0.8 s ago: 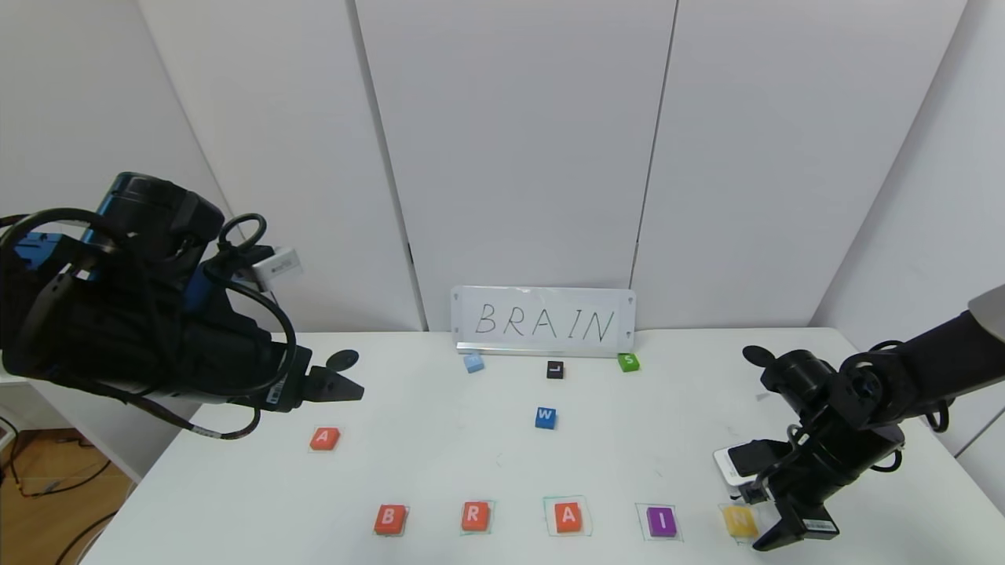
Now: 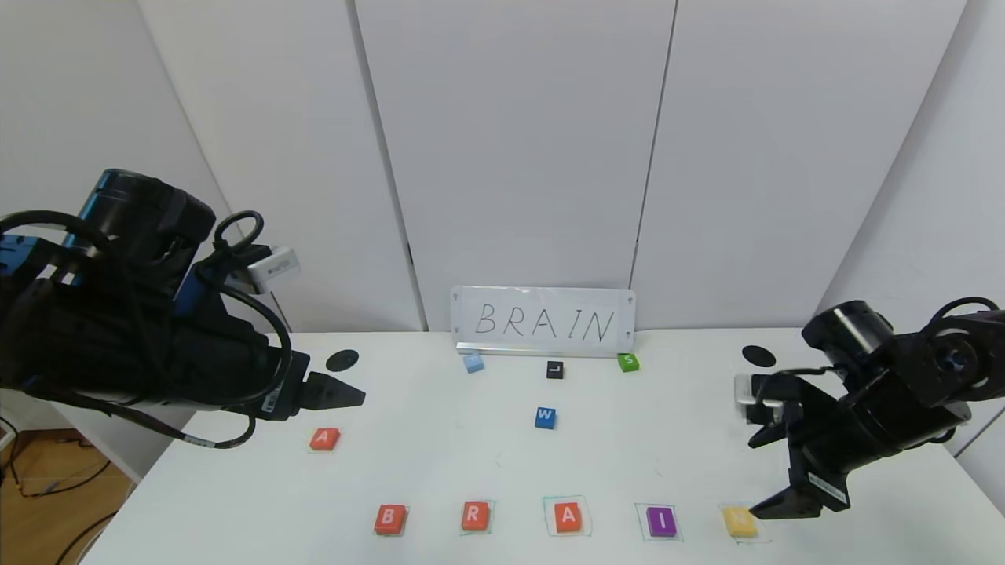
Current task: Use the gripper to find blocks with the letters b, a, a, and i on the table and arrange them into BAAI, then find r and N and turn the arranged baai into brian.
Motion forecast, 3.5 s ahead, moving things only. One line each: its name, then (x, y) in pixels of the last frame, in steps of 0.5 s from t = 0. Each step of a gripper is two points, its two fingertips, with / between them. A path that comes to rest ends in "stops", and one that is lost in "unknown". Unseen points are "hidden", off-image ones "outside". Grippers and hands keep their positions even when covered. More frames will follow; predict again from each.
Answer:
robot's left gripper: (277, 385)/(357, 398) (225, 388)/(315, 402) (69, 390)/(187, 399) outside outside outside outside outside
robot's right gripper: (764, 526)/(757, 457) (747, 445)/(797, 413) (985, 368)/outside outside stops

